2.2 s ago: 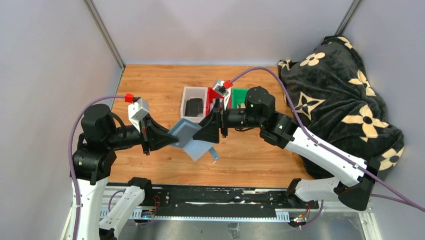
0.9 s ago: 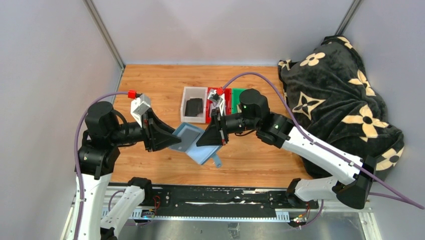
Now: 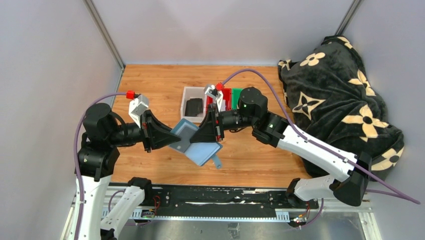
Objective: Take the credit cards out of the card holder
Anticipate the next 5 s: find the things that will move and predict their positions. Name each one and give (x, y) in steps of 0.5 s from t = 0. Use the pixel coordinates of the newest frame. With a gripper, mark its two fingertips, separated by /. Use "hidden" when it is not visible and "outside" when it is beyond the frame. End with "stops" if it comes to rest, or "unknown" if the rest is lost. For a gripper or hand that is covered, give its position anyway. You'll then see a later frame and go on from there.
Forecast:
blue card holder: (195, 143) (197, 145) (200, 147) (200, 148) (200, 149) (200, 150) (200, 150) (198, 149) (195, 145) stops
robot's left gripper: (181, 135)/(181, 137) (182, 137)/(182, 143) (182, 139)/(181, 145) (181, 140)/(181, 142) (181, 138)/(182, 144) (182, 140)/(182, 146) (181, 141)/(181, 146) (182, 142)/(182, 147) (182, 147)/(182, 148) (180, 140)/(180, 141) (181, 140)/(181, 141)
robot's right gripper: (190, 140)/(190, 139) (193, 144)/(193, 143) (197, 146)/(197, 146) (198, 148)/(198, 148) (197, 149)/(197, 149) (196, 150)/(196, 149) (199, 151)/(199, 150) (194, 150)/(194, 150) (190, 152)/(189, 147) (208, 154)/(203, 136) (202, 148)/(201, 133)

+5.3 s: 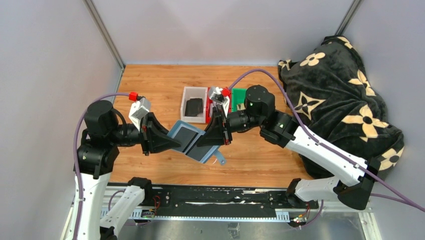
blue card holder: (193, 142) (192, 142) (191, 142) (190, 128) (190, 121) (190, 120) (189, 119) (189, 117) (187, 116) stops
black credit card: (183, 137) (182, 137) (181, 137) (182, 126) (181, 120) (182, 119) (182, 118) (182, 117) (180, 115) stops
second black credit card: (201, 149) (200, 150) (199, 148) (198, 132) (198, 123) (198, 122) (198, 122) (198, 120) (197, 118) stops
robot's left gripper: (181, 140)/(181, 143) (183, 134)/(183, 142) (183, 139)/(183, 140) (183, 125)/(183, 125) (184, 121)/(184, 121) (185, 120)/(185, 120) (185, 119)/(185, 119) (185, 118)/(185, 118) stops
robot's right gripper: (197, 144)/(197, 143) (195, 145)/(195, 145) (196, 145)/(196, 135) (201, 127)/(204, 117) (191, 131)/(192, 126) (189, 131)/(190, 127) (187, 130)/(188, 127) (189, 127)/(190, 123) (188, 122)/(190, 117) (186, 118)/(186, 115) (188, 118)/(186, 116)

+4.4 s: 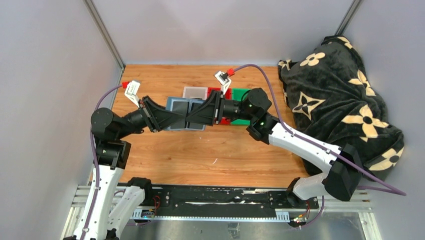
blue card holder: (185, 114) (184, 114) (184, 116) (186, 121) (185, 121) (184, 120) (186, 121) (185, 120) (187, 119) (187, 121) (189, 132)
black credit card: (179, 114) (177, 115) (176, 117) (180, 121) (187, 123) (199, 138) (214, 181) stops
second black credit card: (196, 115) (196, 116) (196, 117) (198, 124) hidden hidden (197, 125) (197, 123) (198, 122) (198, 124) (196, 130)
robot's left gripper: (183, 115)/(184, 116) (183, 116)/(183, 117) (182, 116)/(182, 116) (185, 122)/(186, 124) (186, 125)/(186, 126) (185, 123)/(185, 124) (185, 122)/(185, 123) (184, 122)/(184, 123) (184, 120)/(184, 121) (183, 115)/(184, 119) (176, 109)/(184, 127)
robot's right gripper: (186, 118)/(186, 115) (188, 118)/(186, 116) (186, 117)/(185, 117) (189, 121)/(189, 121) (194, 124)/(194, 124) (192, 125)/(191, 123) (190, 123)/(190, 123) (199, 126)/(202, 121) (197, 125)/(196, 121) (199, 125)/(199, 125) (199, 132)/(199, 132)

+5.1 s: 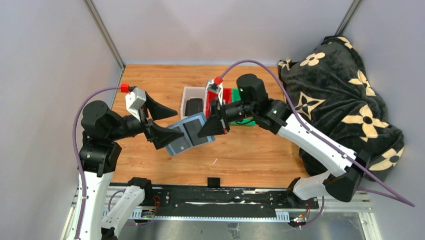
blue card holder: (190, 134) (179, 148) (181, 142) (182, 137) (184, 134) (188, 153) (189, 150) (189, 150) (188, 144) (187, 137) (192, 140)
second black credit card: (196, 131) (189, 143) (189, 136) (187, 129) (185, 127) (185, 146) (186, 143) (185, 144) (185, 138) (182, 130) (185, 134)
robot's left gripper: (178, 111)/(184, 131) (185, 129)/(188, 145) (186, 140)/(186, 141) (185, 126)/(185, 127) (184, 124)/(188, 137) (187, 138)/(188, 146) (187, 143)/(187, 148) (187, 143)/(187, 144) (186, 137)/(186, 138) (183, 131)/(186, 144) (184, 135)/(186, 143)
robot's right gripper: (198, 135)/(198, 134) (190, 146)/(190, 145) (194, 146)/(195, 141) (193, 134)/(193, 133) (195, 133)/(195, 133) (194, 148)/(194, 148) (195, 146)/(195, 145) (194, 147)/(194, 144) (193, 148)/(193, 146) (190, 136)/(190, 135) (198, 141)/(198, 141)

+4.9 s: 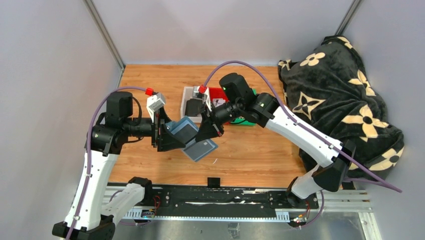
blue card holder: (192, 139) (192, 141) (193, 137) (191, 128) (192, 123) (193, 121) (192, 117) (189, 116) (190, 119) stops
second black credit card: (185, 134) (185, 136) (185, 132) (185, 125) (185, 121) (185, 120) (184, 117) (183, 116) (184, 118) (187, 122) (189, 125)
robot's left gripper: (184, 134)/(186, 144) (186, 139)/(186, 143) (186, 136)/(186, 136) (187, 123)/(187, 123) (188, 121)/(188, 122) (188, 120)/(188, 121) (188, 118)/(188, 119) (187, 117)/(187, 117) (186, 118)/(187, 120) stops
robot's right gripper: (196, 139)/(196, 139) (197, 142)/(197, 142) (197, 131)/(199, 125) (200, 122)/(202, 116) (204, 116)/(207, 110) (206, 123)/(207, 117) (194, 129)/(194, 125) (188, 126)/(188, 124) (187, 124)/(187, 123) (191, 127)/(191, 127) (193, 128)/(193, 127)

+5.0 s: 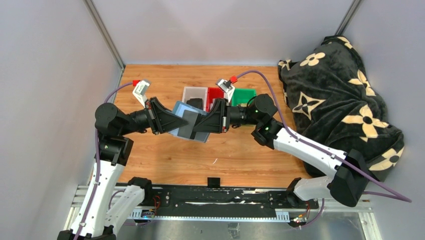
blue card holder: (190, 122) (190, 119) (183, 128) (172, 144) hidden (164, 139) stops
black credit card: (214, 182) (214, 182) (214, 182) (214, 182) (214, 182) (214, 182) (214, 182) (214, 182) (214, 182) (213, 181) (206, 166)
second black credit card: (189, 125) (198, 124) (206, 109) (201, 99) (197, 99) (195, 105) stops
robot's left gripper: (188, 120)/(188, 120) (186, 117)/(186, 118) (182, 123)/(183, 123) (173, 143)/(173, 143) (165, 134)/(165, 135) (169, 141)/(168, 150) (169, 132)/(171, 151) (164, 126)/(172, 145) (162, 123)/(171, 140) (164, 124)/(173, 140) (170, 128)/(179, 145)
robot's right gripper: (193, 128)/(193, 127) (200, 126)/(200, 126) (214, 110)/(214, 110) (202, 102)/(202, 102) (196, 98)/(196, 98) (195, 99)/(198, 99) (199, 107)/(207, 103) (213, 171)/(216, 158) (211, 183)/(213, 171) (212, 183)/(212, 179) (204, 161)/(204, 161)

